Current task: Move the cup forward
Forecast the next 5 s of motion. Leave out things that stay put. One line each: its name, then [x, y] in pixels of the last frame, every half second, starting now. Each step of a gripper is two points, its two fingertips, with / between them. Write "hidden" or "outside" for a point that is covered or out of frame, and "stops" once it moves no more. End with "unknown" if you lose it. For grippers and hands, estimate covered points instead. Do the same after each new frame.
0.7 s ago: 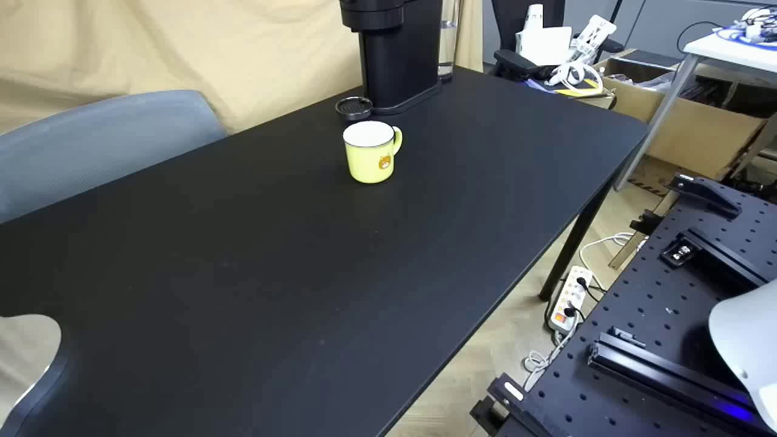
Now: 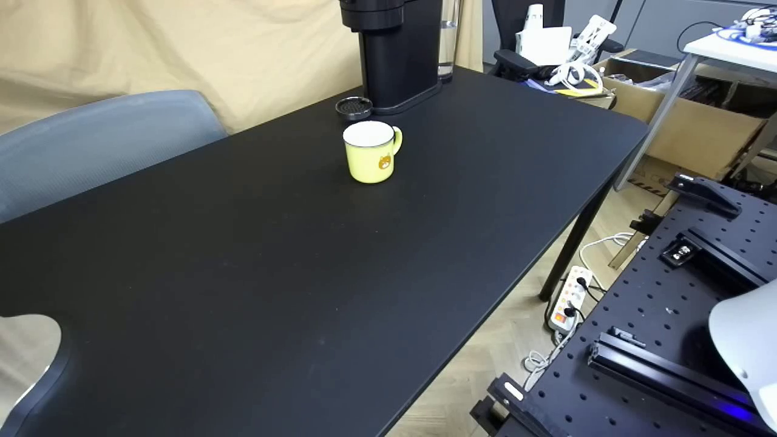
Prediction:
gripper: outside outside outside [391, 33]/[342, 50] [379, 71]/[338, 88] [380, 93]/[342, 111] [378, 131]/[347, 154] [366, 144]/[339, 165] [353, 149]/[341, 158] [350, 154]/[347, 156] [356, 152]/[353, 155]

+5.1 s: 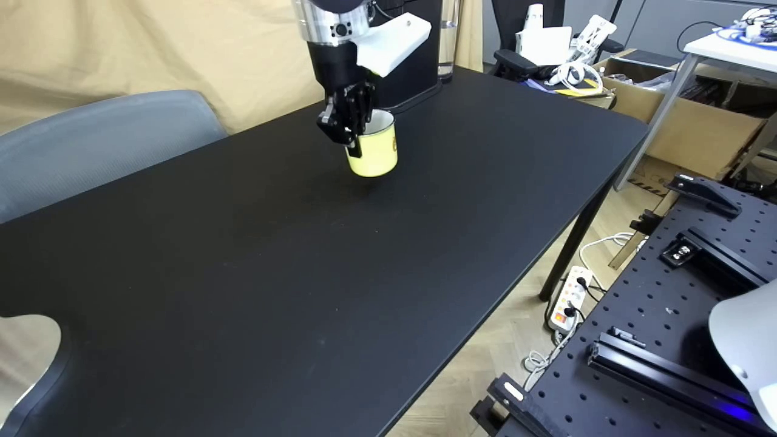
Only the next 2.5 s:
yellow mug: [370, 143] [392, 163] [420, 188] [429, 192] stops
gripper: [358, 150]/[355, 153] [380, 172]/[377, 176] [409, 198]/[406, 201] [414, 198]/[410, 203] [418, 189]/[397, 209] [417, 161]/[381, 192]

